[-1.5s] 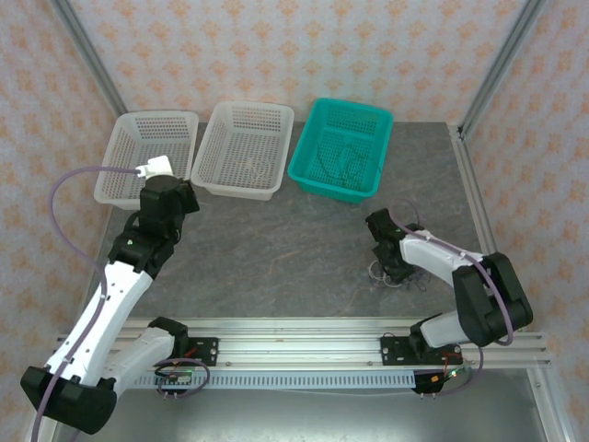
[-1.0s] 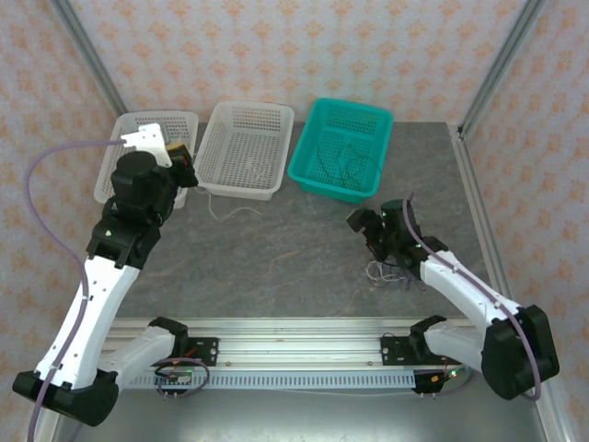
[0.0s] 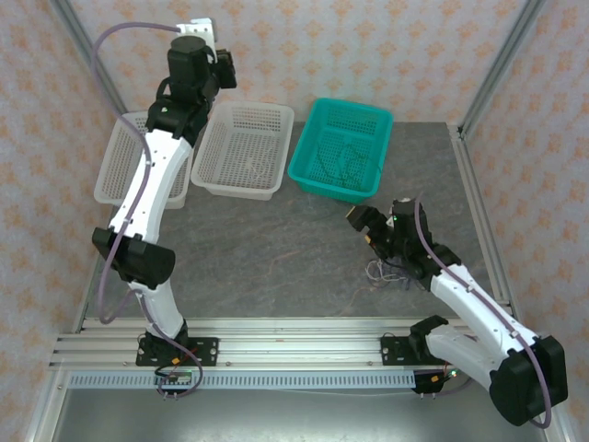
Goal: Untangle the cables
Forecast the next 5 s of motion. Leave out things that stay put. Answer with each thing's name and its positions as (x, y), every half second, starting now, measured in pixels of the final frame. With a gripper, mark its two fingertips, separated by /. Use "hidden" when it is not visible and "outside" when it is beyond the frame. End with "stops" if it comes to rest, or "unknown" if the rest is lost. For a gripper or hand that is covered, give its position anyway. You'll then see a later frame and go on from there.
white cable: (382, 273) (381, 272) (380, 271) (379, 271) (348, 262) (324, 260) (319, 254) (320, 242) (306, 239) (296, 243) (263, 204)
purple cable: (400, 274) (400, 274) (399, 273) (398, 273) (364, 261) (339, 256) (338, 253) (354, 248) (375, 257) (385, 266) (382, 264)
purple cable: (403, 277) (403, 277) (402, 277) (401, 276) (364, 264) (338, 260) (337, 255) (353, 251) (373, 261) (383, 269) (380, 269)
robot's left gripper: (217, 52)/(217, 52) (219, 118)/(246, 115) (229, 115)/(260, 113) (281, 203)/(308, 212) (291, 234)/(310, 238) (301, 246)/(316, 245) (314, 237)/(314, 237) (287, 217)/(287, 217) (242, 209)/(242, 209) (208, 208)/(208, 207) (170, 196)/(170, 196)
robot's right gripper: (351, 216)/(367, 235) (358, 221)/(375, 241) (390, 237)/(408, 261) (391, 254)/(402, 269) (363, 256)/(363, 256) (343, 243)/(343, 243) (334, 240)/(334, 240) (367, 239)/(367, 239) (403, 250)/(404, 251) (417, 260)/(417, 261) (420, 266)/(420, 266)

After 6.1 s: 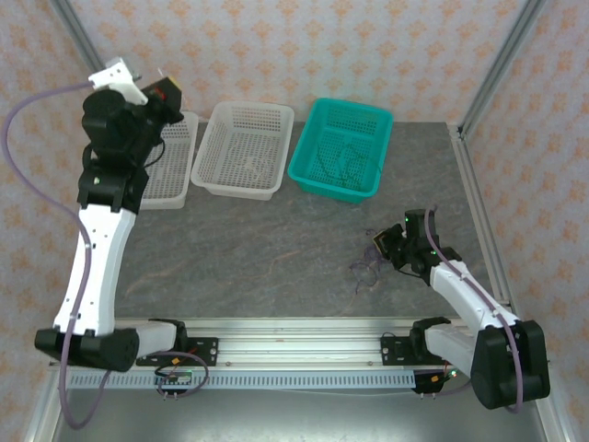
white cable: (175, 96) (219, 115) (248, 164) stops
purple cable: (370, 257) (370, 257) (369, 257) (359, 256) (344, 251) (342, 256) (342, 258) (342, 258) (356, 261) (369, 262) (360, 256)
purple cable: (369, 264) (369, 264) (368, 264) (358, 264) (343, 257) (342, 265) (342, 267) (342, 267) (356, 268) (368, 269) (359, 262)
robot's left gripper: (170, 80)/(170, 80) (189, 61)/(189, 61) (199, 115)/(215, 106) (265, 155)/(281, 158) (292, 224)/(306, 229) (305, 230)/(319, 230) (322, 229)/(333, 228) (329, 228)/(336, 227) (331, 228)/(332, 228) (290, 216)/(290, 216) (322, 218)/(337, 221)
robot's right gripper: (377, 241)/(377, 241) (377, 239)/(377, 239) (378, 240)/(378, 240) (363, 238)/(363, 238) (350, 229)/(350, 229) (348, 243)/(348, 243) (346, 245)/(346, 246) (346, 246)/(346, 246) (352, 246)/(352, 246) (383, 251)/(384, 255) (364, 240)/(364, 240)

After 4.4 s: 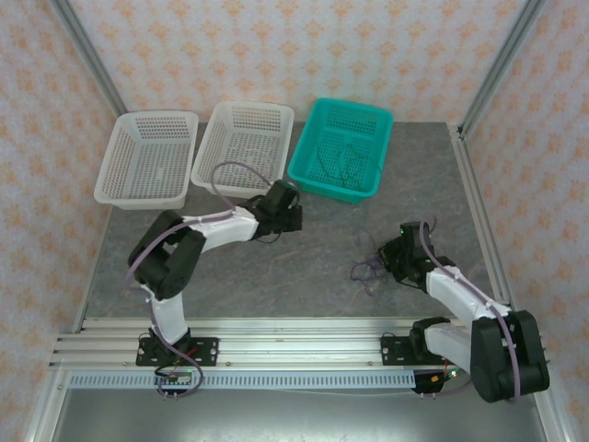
purple cable: (370, 263) (364, 257) (346, 252) (345, 247) (345, 247) (346, 247) (348, 248) (351, 250) (354, 247) (345, 242) (326, 234)
purple cable: (370, 270) (363, 263) (346, 259) (344, 254) (345, 254) (346, 254) (349, 255) (353, 257) (363, 261) (368, 264) (376, 266)
robot's left gripper: (297, 220)/(297, 220) (313, 221)/(326, 223) (317, 216)/(337, 219) (318, 226)/(327, 227) (309, 221)/(320, 222) (322, 222)/(339, 220) (333, 223)/(342, 221) (334, 225)/(334, 225) (287, 192)/(287, 192) (281, 196)/(281, 196) (246, 184)/(247, 184)
robot's right gripper: (382, 253)/(382, 255) (370, 242)/(370, 242) (350, 236)/(350, 236) (347, 232)/(347, 232) (350, 230)/(350, 230) (350, 230)/(350, 230) (350, 229)/(350, 229) (354, 229)/(354, 229) (390, 264)/(392, 268) (348, 225)/(369, 243) (377, 248)/(388, 256)

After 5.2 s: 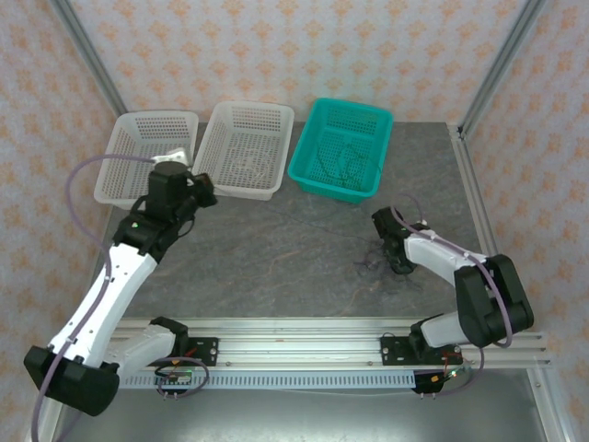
purple cable: (318, 230) (311, 230) (304, 230) (292, 224) (287, 225) (275, 227) (269, 229) (256, 205) (239, 175) (255, 189) (261, 191)
purple cable: (382, 266) (376, 265) (370, 263) (384, 258) (405, 262) (419, 266) (405, 262) (412, 260) (415, 253) (398, 250) (393, 250)
robot's left gripper: (206, 179)/(207, 179) (184, 181)/(184, 181) (192, 177)/(193, 176) (146, 182)/(146, 181) (137, 173)/(137, 172) (91, 157)/(91, 156) (112, 130)/(113, 129) (53, 94)/(53, 94) (12, 30)/(13, 29) (140, 73)/(141, 73) (128, 65)/(129, 65)
robot's right gripper: (399, 254)/(407, 261) (404, 244)/(418, 262) (348, 242)/(372, 250) (393, 251)/(401, 256) (406, 255)/(411, 261) (431, 264)/(435, 272) (401, 248)/(403, 253) (428, 260)/(429, 263) (430, 252)/(432, 257) (384, 209)/(408, 227) (302, 228)/(331, 218)

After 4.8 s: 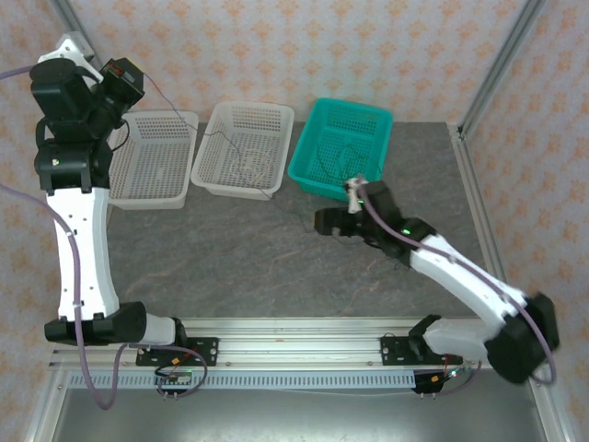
purple cable: (261, 189) (260, 195) (258, 192) (285, 189) (296, 198) (298, 198) (296, 188) (281, 150) (216, 96) (180, 91) (162, 119)
purple cable: (394, 250) (392, 250) (391, 251) (368, 253) (352, 254) (354, 257) (351, 260) (346, 264) (344, 260) stops
robot's left gripper: (132, 65)/(132, 65) (136, 77)/(136, 76) (137, 85)/(138, 85) (202, 188)/(203, 187) (227, 199)/(251, 205) (284, 182)/(305, 209) (298, 144)/(298, 144) (276, 110)/(276, 110) (193, 18)/(193, 18) outside (112, 102)/(117, 100)
robot's right gripper: (320, 216)/(350, 214) (306, 248)/(331, 231) (316, 243)/(316, 243) (324, 190)/(324, 190) (330, 192)/(330, 192) (326, 195)/(326, 195) (324, 215)/(329, 212) (326, 245)/(338, 243) (329, 238)/(343, 239) (331, 229)/(349, 232) (333, 232)/(352, 236)

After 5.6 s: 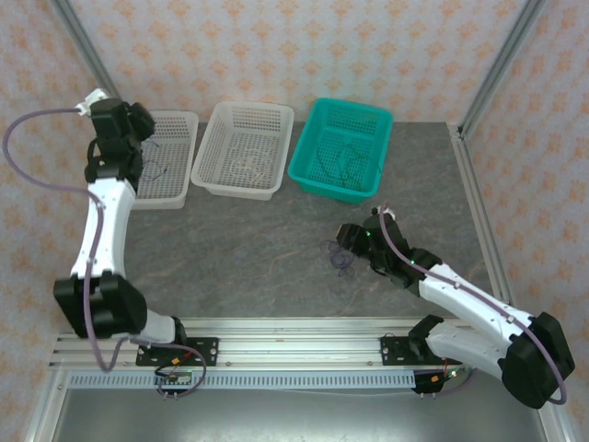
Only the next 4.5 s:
purple cable: (341, 257) (343, 259) (344, 262) (345, 261) (339, 256) (341, 255) (342, 256) (344, 257) (343, 255) (333, 244)
robot's left gripper: (118, 126)/(137, 112) (276, 186)/(295, 190) (277, 206)/(297, 213) (295, 225)/(312, 235) (300, 227)/(316, 237) (320, 246)/(328, 249) (325, 237)/(334, 240) (332, 236)/(340, 239) (335, 242)/(335, 242) (329, 220)/(329, 220)
robot's right gripper: (344, 231)/(363, 239) (355, 234)/(376, 248) (354, 249)/(363, 254) (341, 239)/(342, 240) (339, 233)/(340, 234) (342, 232)/(343, 232) (342, 232)/(342, 232) (342, 232)/(342, 233) (342, 234)/(344, 234) (366, 255)/(368, 257)

